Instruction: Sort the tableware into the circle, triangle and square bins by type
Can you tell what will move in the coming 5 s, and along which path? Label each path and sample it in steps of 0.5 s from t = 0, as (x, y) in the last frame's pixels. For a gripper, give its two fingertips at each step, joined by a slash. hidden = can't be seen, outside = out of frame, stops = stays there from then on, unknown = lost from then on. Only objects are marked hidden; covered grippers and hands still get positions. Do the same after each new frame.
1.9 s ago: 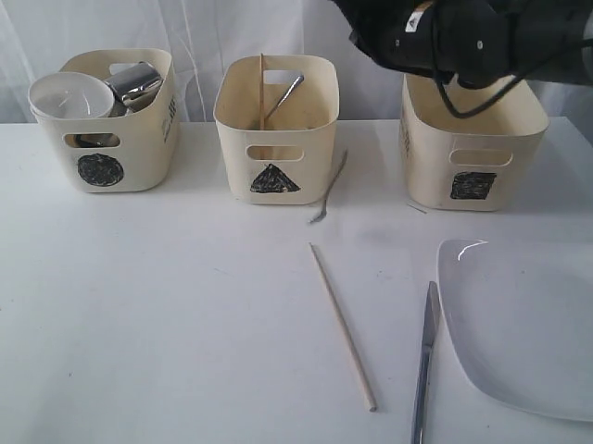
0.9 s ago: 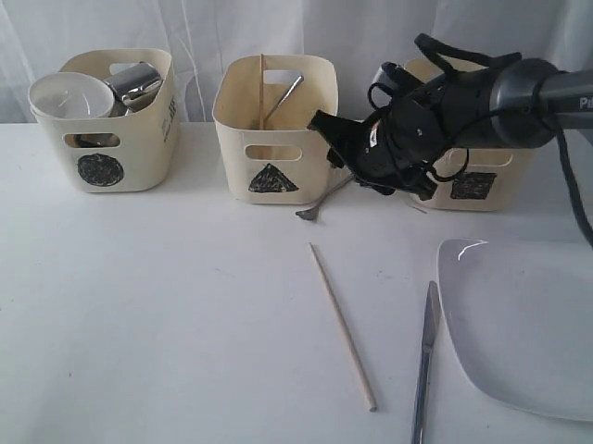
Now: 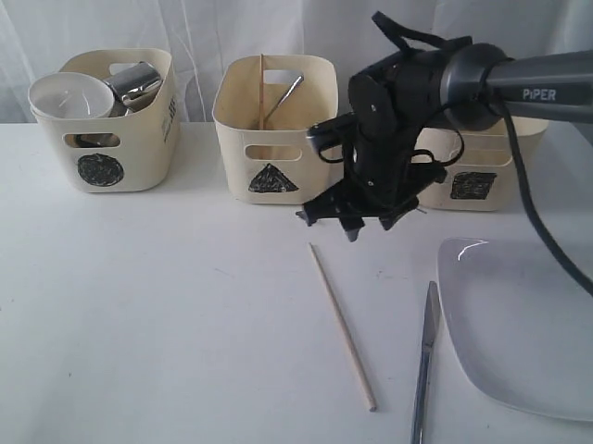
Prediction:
wooden chopstick: (342, 327) (342, 327) (342, 327) (318, 282) (322, 98) (326, 52) (297, 64) (275, 128) (272, 132) stops
robot's right gripper: (349, 235)/(382, 224) (306, 306)/(341, 290) (317, 337)/(352, 324) (316, 288)/(322, 288) (324, 109)/(329, 111) (321, 42)/(326, 44) (297, 51)/(305, 53) (311, 114)/(331, 113) (392, 308)/(421, 305) (405, 375)/(453, 377) (400, 386)/(447, 395)

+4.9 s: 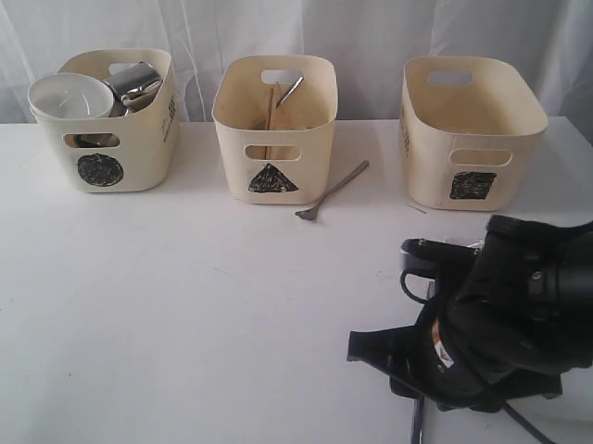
steel table knife: (425, 363) (425, 363) (370, 323) (311, 314) (249, 351) (249, 351) (249, 351) (247, 352) (246, 345) (262, 285) (322, 113)
robot's right gripper: (403, 381)/(450, 390) (401, 398)/(444, 407) (366, 378)/(378, 381) (344, 291)/(344, 291) (316, 348)/(346, 327) (251, 384)/(268, 349) (256, 398)/(272, 364) (258, 395)/(275, 359) (256, 378)/(262, 368) (269, 313)/(278, 306) (323, 134)/(333, 134)

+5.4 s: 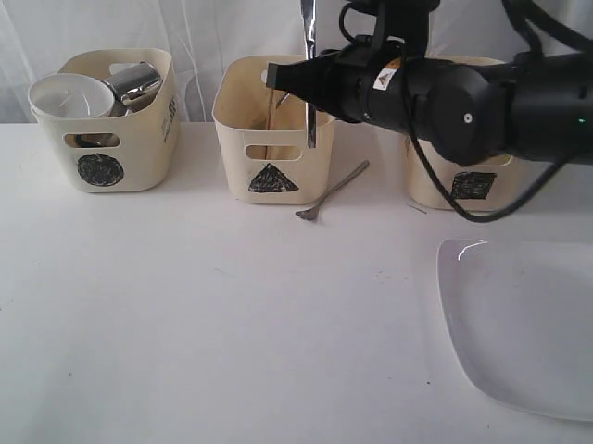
steel table knife: (310, 61) (298, 41) hidden hidden hidden hidden hidden hidden hidden hidden hidden
robot's right gripper: (302, 79)/(312, 80) (294, 57)/(302, 58) (294, 71)/(315, 73) (335, 138)/(357, 146) (327, 165)/(362, 183) (319, 183)/(351, 199) (308, 188)/(336, 200) (333, 190)/(333, 190) (341, 145)/(341, 145) (342, 179)/(342, 180) (347, 197)/(347, 197)

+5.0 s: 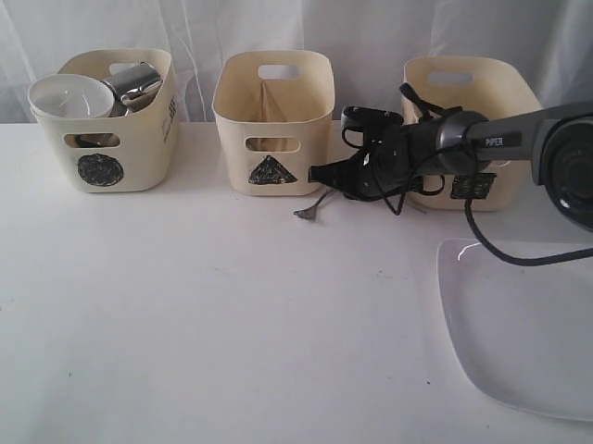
small metal fork: (327, 191) hidden hidden hidden hidden hidden hidden hidden hidden hidden (321, 295)
robot's right gripper: (347, 197)/(347, 197) (327, 214)/(334, 214) (292, 231)/(313, 220) (292, 238)/(301, 215) (291, 235)/(299, 212) (308, 234)/(309, 233) (309, 209)/(309, 209) (310, 201)/(310, 201) (299, 318)/(299, 318) (297, 346)/(297, 345) (359, 260)/(373, 257)

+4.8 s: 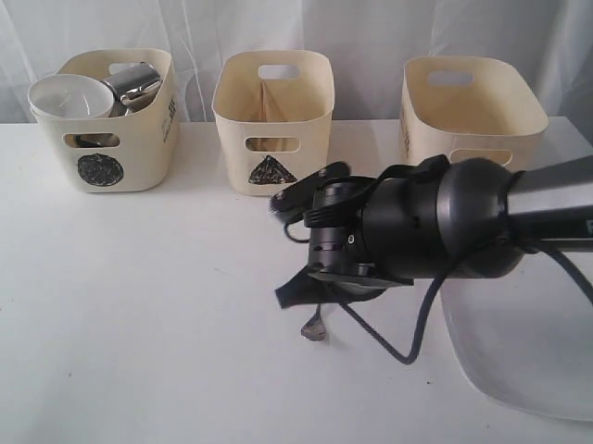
small metal fork: (321, 295) (321, 295) (321, 295) (321, 294) (335, 272) (347, 191) (322, 114) (295, 68) (265, 120) (253, 141) (253, 141)
robot's right gripper: (350, 276)/(362, 271) (324, 258)/(355, 257) (307, 270)/(336, 273) (304, 283)/(332, 287) (318, 291)/(322, 291) (337, 186)/(341, 185) (321, 84)/(325, 82) (270, 52)/(274, 50) (259, 62)/(280, 51) (338, 157)/(357, 141) (441, 374)/(467, 325)

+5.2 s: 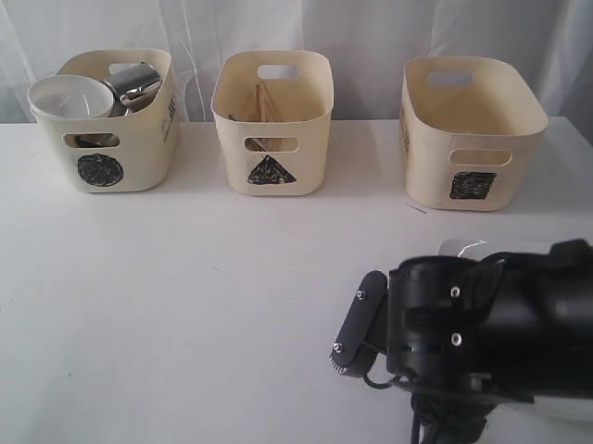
white square plate: (541, 327) (541, 327) (545, 324) (524, 310) (545, 197) (567, 83) (527, 65) (473, 72) (459, 89) (445, 106) (437, 116)
robot's right gripper: (461, 404)/(484, 351) (464, 418)/(484, 366) (490, 395)/(495, 380) (480, 350)/(483, 346) (445, 189)/(450, 185) (506, 6)/(513, 3) outside (410, 12)/(413, 10) (395, 16)/(420, 4) (473, 25)/(473, 24) (587, 124)/(587, 124)

